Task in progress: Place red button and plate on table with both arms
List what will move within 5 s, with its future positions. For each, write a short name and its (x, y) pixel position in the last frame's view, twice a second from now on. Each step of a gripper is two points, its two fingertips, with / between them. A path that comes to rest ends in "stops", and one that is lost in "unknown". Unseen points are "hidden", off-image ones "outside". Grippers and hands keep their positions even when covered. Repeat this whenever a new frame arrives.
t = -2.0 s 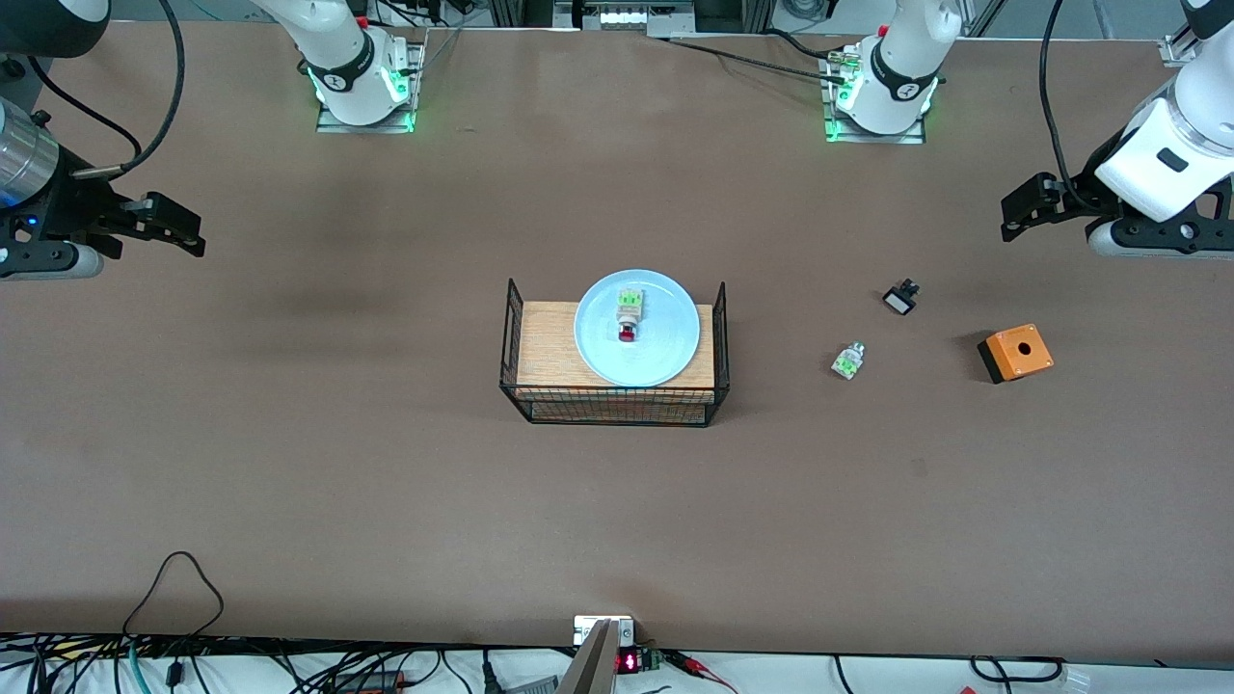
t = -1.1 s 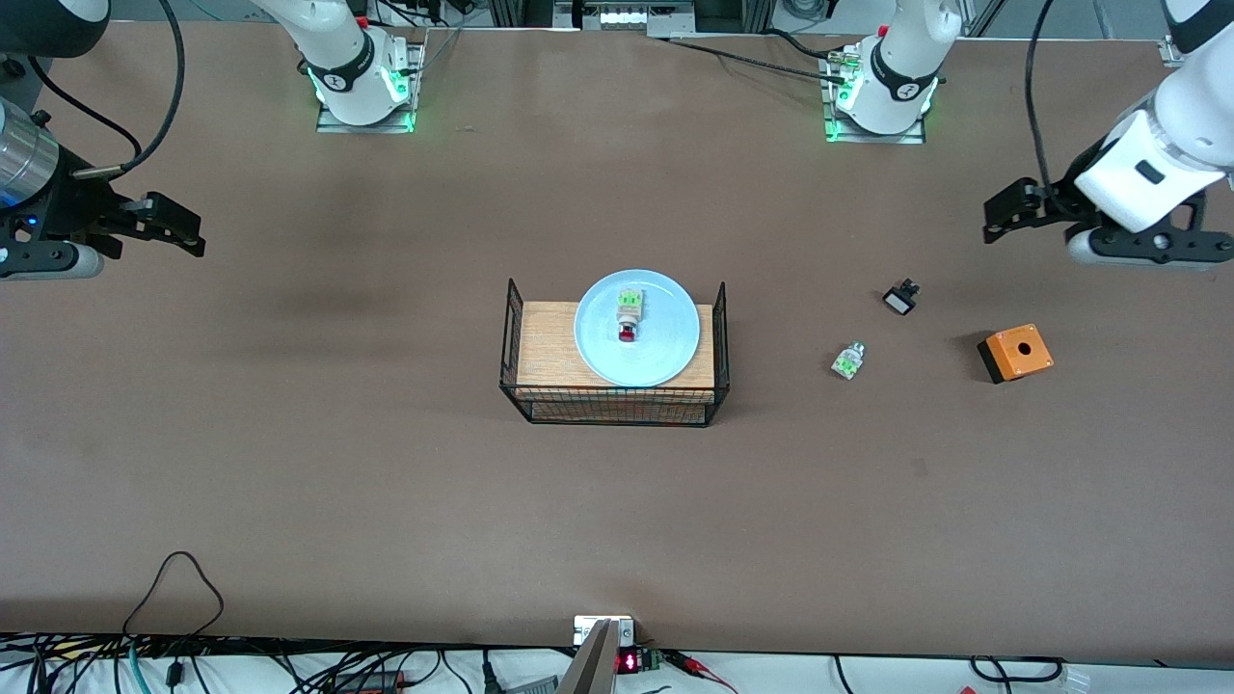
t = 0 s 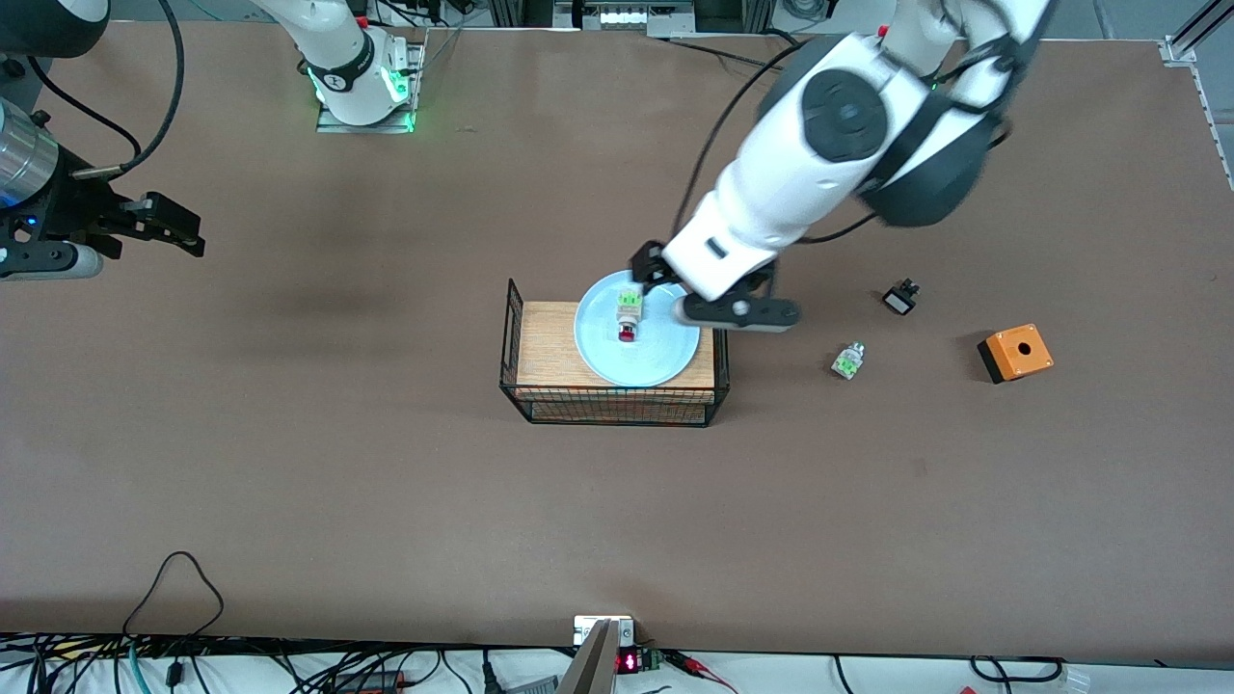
red push button with green-white body: (629, 314) hidden (629, 314) hidden hidden hidden (953, 357) hidden hidden hidden hidden
robot's left gripper: (644, 288)/(710, 292) (596, 303)/(655, 298) (595, 308)/(652, 305) (614, 313)/(640, 313) (639, 301)/(667, 300) (776, 264)/(808, 269) (934, 333)/(962, 343) (955, 389)/(979, 400) (927, 395)/(948, 406) (917, 390)/(953, 410) (916, 370)/(968, 397)
robot's right gripper: (122, 251)/(198, 250) (121, 251)/(197, 250) (120, 251)/(196, 250) (119, 251)/(196, 250) (120, 251)/(196, 250) (138, 248)/(212, 247) (321, 216)/(385, 237) (471, 233)/(523, 268) (568, 260)/(604, 301) (578, 277)/(611, 320) (577, 276)/(609, 317)

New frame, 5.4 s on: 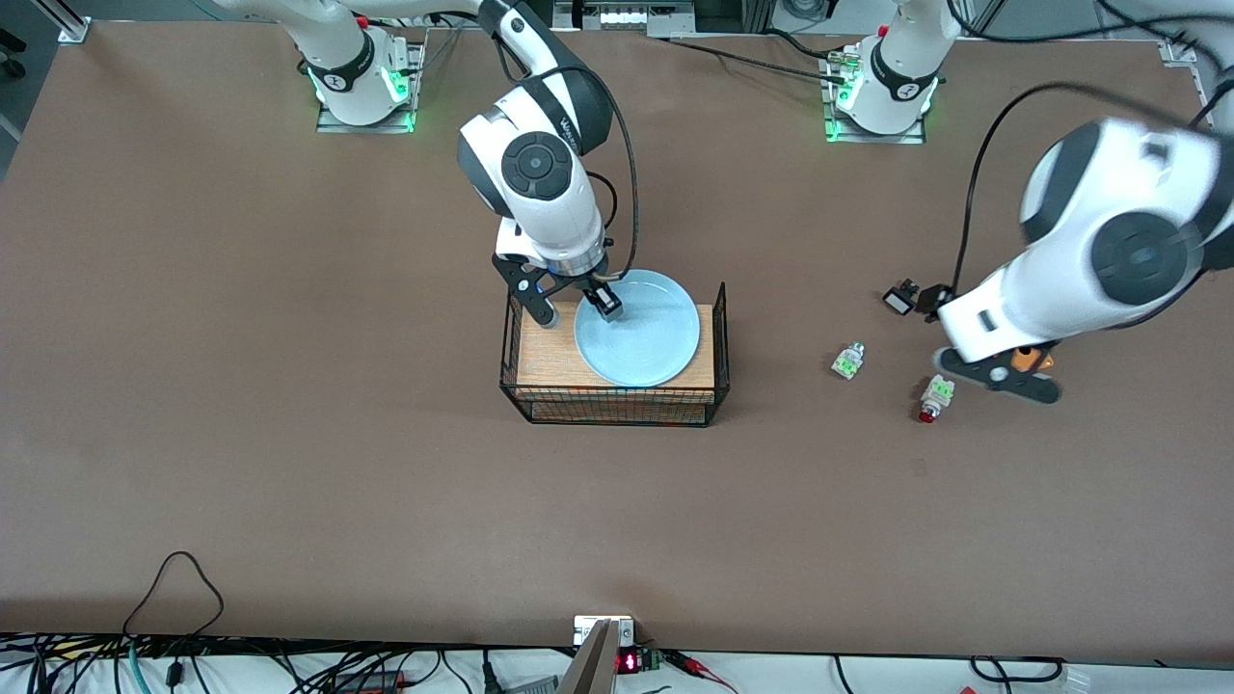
light blue plate: (636, 328) (641, 334) (636, 338) (639, 321) (572, 299) (388, 319) (330, 322) (332, 326) stops
robot's left gripper: (931, 316)/(998, 338) (944, 282)/(1022, 286) (962, 275)/(1039, 274) (962, 272)/(1039, 271) (962, 272)/(1039, 270) (959, 271)/(1036, 270) stops
robot's right gripper: (582, 283)/(606, 313) (591, 297)/(597, 303) (598, 297)/(598, 297) (599, 276)/(600, 277) (533, 244)/(534, 245) (314, 290)/(315, 291) (257, 310)/(259, 310) (259, 327)/(260, 327) (285, 331)/(286, 330) (262, 334)/(294, 330) (232, 309)/(293, 306)

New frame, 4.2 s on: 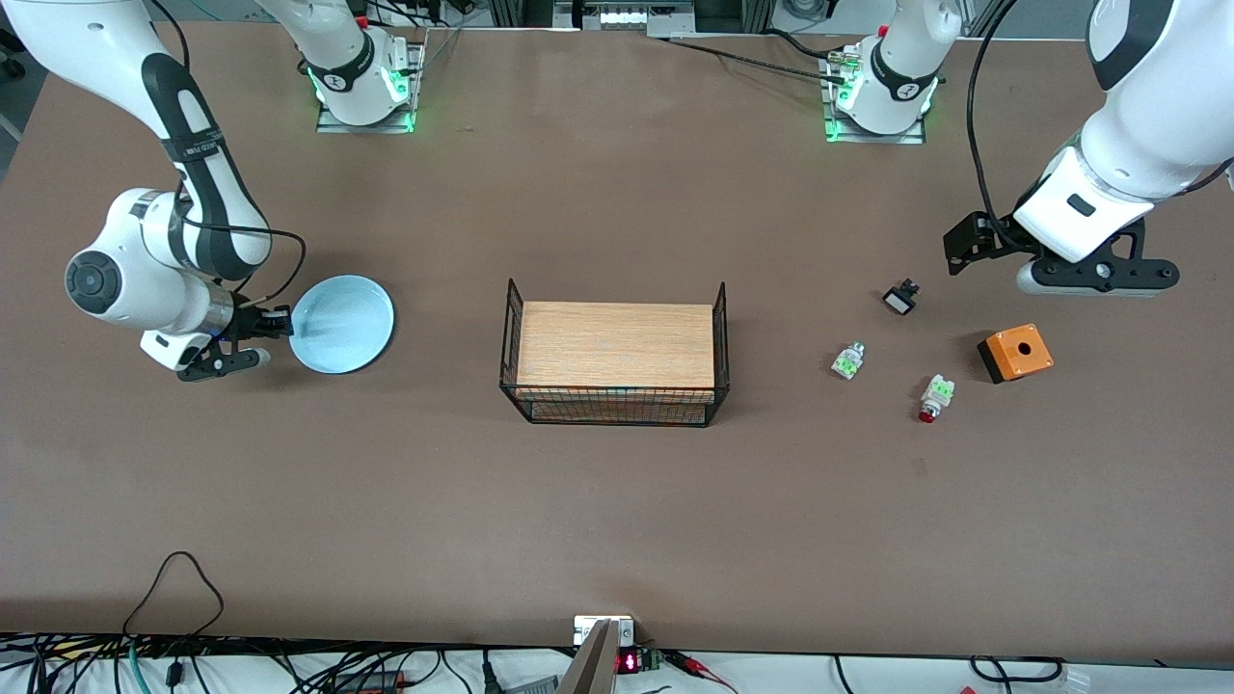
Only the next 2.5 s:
robot's right gripper: (274, 333)/(287, 330) (255, 328)/(307, 325) (190, 284)/(257, 282) (99, 264)/(173, 269) (98, 269)/(172, 272) (95, 257)/(170, 260)

